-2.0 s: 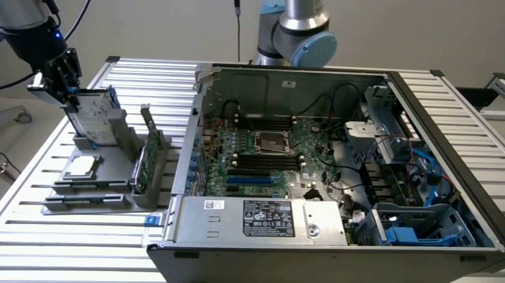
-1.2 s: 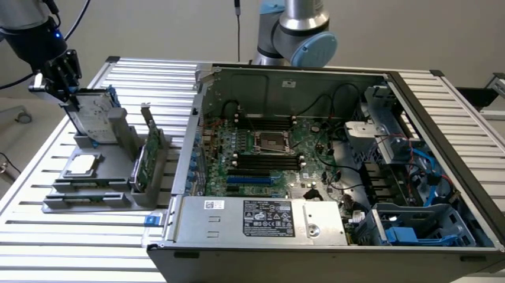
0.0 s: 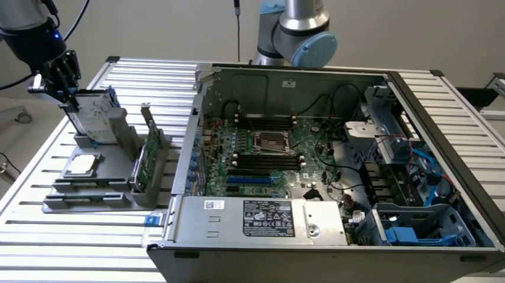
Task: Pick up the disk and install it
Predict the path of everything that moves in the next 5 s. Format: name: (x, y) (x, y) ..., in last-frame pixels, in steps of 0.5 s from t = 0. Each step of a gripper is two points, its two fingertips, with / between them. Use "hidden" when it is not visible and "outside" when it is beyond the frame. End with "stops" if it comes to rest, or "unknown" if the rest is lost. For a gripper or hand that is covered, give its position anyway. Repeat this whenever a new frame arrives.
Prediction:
hard disk in blue caddy: (98, 117) (97, 118) (97, 118) (96, 119) (96, 119) (96, 119) (95, 119) (93, 113) (90, 107) (85, 98) (82, 89)
gripper: (78, 103)/(73, 110) (77, 103)/(73, 110) (77, 104)/(72, 112) (76, 105)/(72, 112) (76, 105)/(72, 112) (76, 105)/(72, 112) (75, 104)/(71, 112) (73, 99)/(68, 107) (68, 91)/(63, 99) (63, 82)/(58, 89) (57, 72)/(52, 79)

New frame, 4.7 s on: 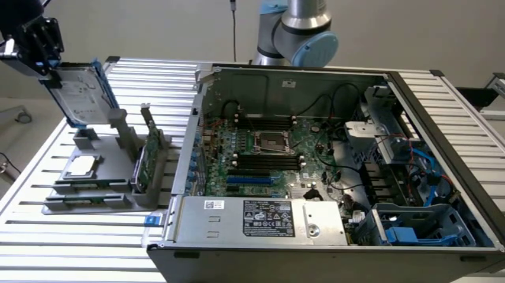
hard disk in blue caddy: (84, 94) (80, 85) (79, 75) (81, 64) (89, 52) (99, 43) (110, 36) (123, 34) (136, 31) (150, 29) (163, 28)
gripper: (61, 78)/(56, 85) (56, 68)/(50, 75) (55, 57)/(49, 64) (59, 45)/(53, 52) (65, 33)/(59, 40) (74, 20)/(69, 27) (86, 13)/(81, 20) (99, 10)/(95, 17) (113, 7)/(109, 14) (127, 5)/(123, 11) (141, 2)/(138, 9)

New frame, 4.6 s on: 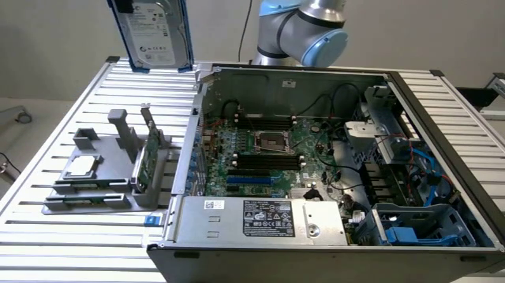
hard disk in blue caddy: (152, 28) (165, 28) (178, 28) (191, 28) (203, 28) (212, 32) (221, 36) (229, 40) (244, 43) (260, 46) (277, 49)
gripper: (129, 4)/(126, 11) (143, 2)/(141, 8) (157, 0)/(155, 7) outside/(170, 7) (180, 3)/(178, 10) (184, 6)/(183, 14) (193, 10)/(193, 18) (205, 14)/(205, 23) (220, 18)/(221, 27) (237, 21)/(238, 30) (253, 24)/(255, 33)

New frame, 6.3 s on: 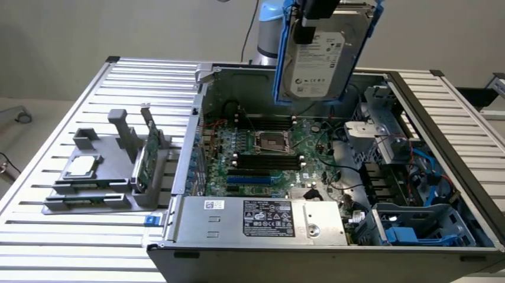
hard disk in blue caddy: (324, 54) (342, 57) (360, 61) (379, 64) (387, 69) (394, 73) (400, 77) (406, 81) (410, 85) (413, 88) (416, 93)
gripper: (299, 32)/(302, 42) (317, 35)/(321, 45) (336, 38)/(341, 48) (355, 42)/(361, 53) (369, 46)/(376, 57) (375, 51)/(383, 63) (378, 55)/(386, 67) (381, 59)/(388, 71) (383, 61)/(390, 74) (386, 64)/(393, 77) (388, 67)/(395, 80)

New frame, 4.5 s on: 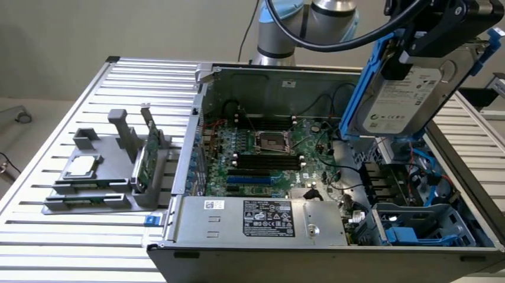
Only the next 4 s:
hard disk in blue caddy: (413, 88) (416, 93) (419, 97) (421, 102) (424, 106) (428, 117) (432, 129) (437, 141) (450, 152)
gripper: (386, 64)/(393, 77) (388, 67)/(395, 80) (391, 70)/(397, 83) (394, 74)/(400, 87) (398, 79)/(404, 93) (402, 87)/(409, 102) (408, 99)/(415, 115) (414, 113)/(422, 131) (428, 123)/(437, 141)

